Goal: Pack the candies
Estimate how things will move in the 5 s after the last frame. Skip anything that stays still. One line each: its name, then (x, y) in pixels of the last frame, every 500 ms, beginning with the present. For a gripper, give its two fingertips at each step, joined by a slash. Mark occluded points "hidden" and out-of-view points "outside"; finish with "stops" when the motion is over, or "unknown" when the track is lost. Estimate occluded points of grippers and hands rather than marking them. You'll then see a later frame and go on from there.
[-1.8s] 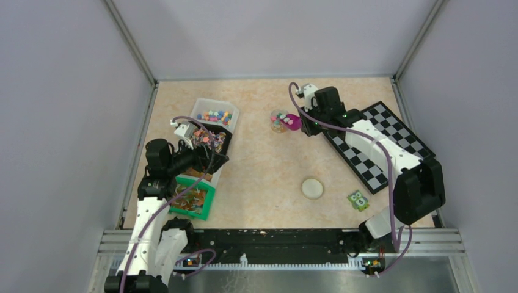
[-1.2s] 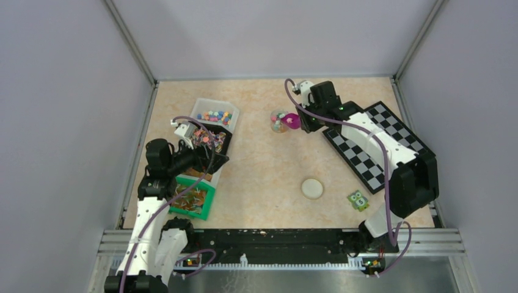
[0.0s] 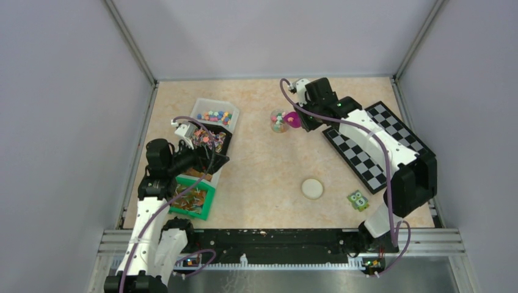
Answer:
magenta plastic scoop: (295, 121) (295, 121) (295, 121) (296, 119) (301, 118) (306, 117) (316, 111) (313, 111) (313, 111) (316, 109) (321, 105)
robot's right gripper: (303, 125)/(307, 123) (301, 126)/(304, 123) (301, 125)/(305, 122) (303, 122)/(306, 119) (311, 131)/(314, 126) (311, 126)/(314, 122) (320, 119)/(324, 117) (315, 119)/(319, 118) (315, 120)/(319, 119) (319, 118)/(324, 116) (323, 108)/(327, 107)

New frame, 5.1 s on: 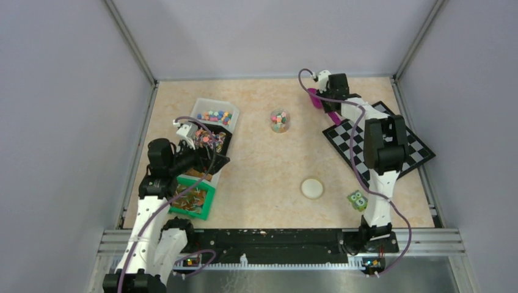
small clear jar: (279, 121) (279, 121) (279, 121) (279, 121) (279, 121) (280, 126) (281, 135) (282, 148) (280, 157) stops
portion of colourful candies: (279, 121) (279, 121) (279, 121) (279, 121) (279, 121) (279, 125) (280, 134) (281, 147) (279, 156) stops
robot's left gripper: (214, 152)/(229, 158) (213, 152)/(228, 157) (211, 152)/(227, 157) (204, 153)/(222, 156) (204, 154)/(222, 157) (203, 154)/(222, 157) (203, 154)/(221, 156) (203, 154)/(221, 156) (203, 154)/(221, 157) (202, 154)/(220, 156) (199, 154)/(218, 154)
robot's right gripper: (324, 107)/(327, 105) (323, 104)/(328, 102) (316, 98)/(327, 97) (294, 106)/(304, 106) (286, 114)/(295, 113) (290, 118)/(290, 118) (287, 127)/(287, 127) (290, 136)/(290, 136) (283, 146)/(288, 144) (290, 153)/(301, 149) (305, 172)/(313, 171)

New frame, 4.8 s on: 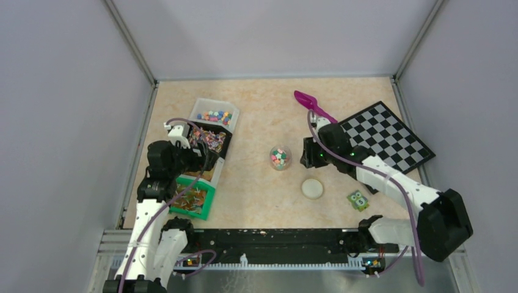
round gold jar lid: (312, 189) (312, 189) (311, 189) (309, 189) (308, 189) (301, 187) (281, 182) (267, 176) (262, 175) (266, 174) (266, 175)
robot's left gripper: (199, 154)/(218, 154) (199, 154)/(218, 155) (200, 154)/(219, 155) (200, 154)/(219, 155) (200, 154)/(219, 155) (197, 154)/(217, 155) (216, 149)/(232, 159) (233, 158)/(241, 180) (240, 165)/(245, 191) (261, 168)/(265, 195) (260, 161)/(268, 187)
robot's right gripper: (301, 161)/(309, 159) (302, 184)/(308, 182) (299, 190)/(304, 188) (298, 190)/(302, 189) (299, 190)/(301, 190) (296, 189)/(296, 189) (274, 179)/(274, 179) (268, 173)/(268, 173) stops

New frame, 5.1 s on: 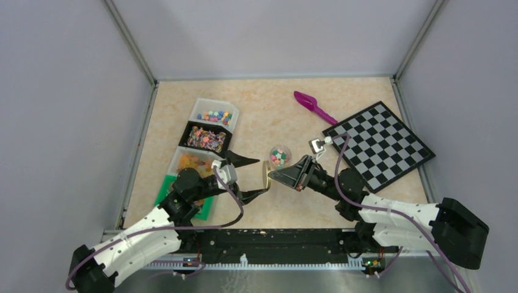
round gold jar lid: (266, 175) (265, 179) (264, 181) (264, 181) (262, 167) (277, 157) (283, 149) (282, 151) stops
robot's left gripper: (260, 161)/(268, 188) (261, 164)/(268, 191) (261, 167)/(267, 193) (260, 169)/(266, 193) (256, 156)/(267, 177) (269, 151)/(281, 166) (279, 144)/(292, 157) (275, 145)/(288, 158) stops
robot's right gripper: (269, 173)/(269, 173) (268, 177)/(268, 177) (267, 178)/(267, 178) (268, 180)/(268, 180) (281, 175)/(283, 174) (310, 166)/(320, 165) (321, 167)/(333, 165) stops

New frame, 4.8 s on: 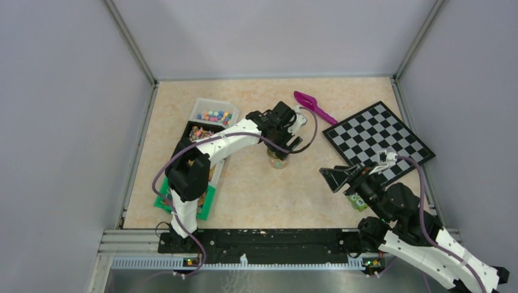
robot's left gripper: (271, 144)/(285, 157) (273, 147)/(286, 160) (273, 147)/(288, 162) (275, 147)/(290, 162) (271, 141)/(289, 154) (242, 130)/(260, 135) (257, 145)/(268, 149) (264, 152)/(273, 154) (270, 151)/(274, 152) (272, 149)/(273, 149) (269, 155)/(276, 156)
robot's right gripper: (321, 167)/(335, 166) (321, 168)/(335, 166) (321, 168)/(334, 166) (321, 168)/(334, 166) (320, 169)/(332, 167) (301, 174)/(312, 170) (297, 152)/(301, 152) (289, 148)/(292, 148) (288, 149)/(289, 149) (289, 149)/(290, 149) (287, 140)/(300, 138)

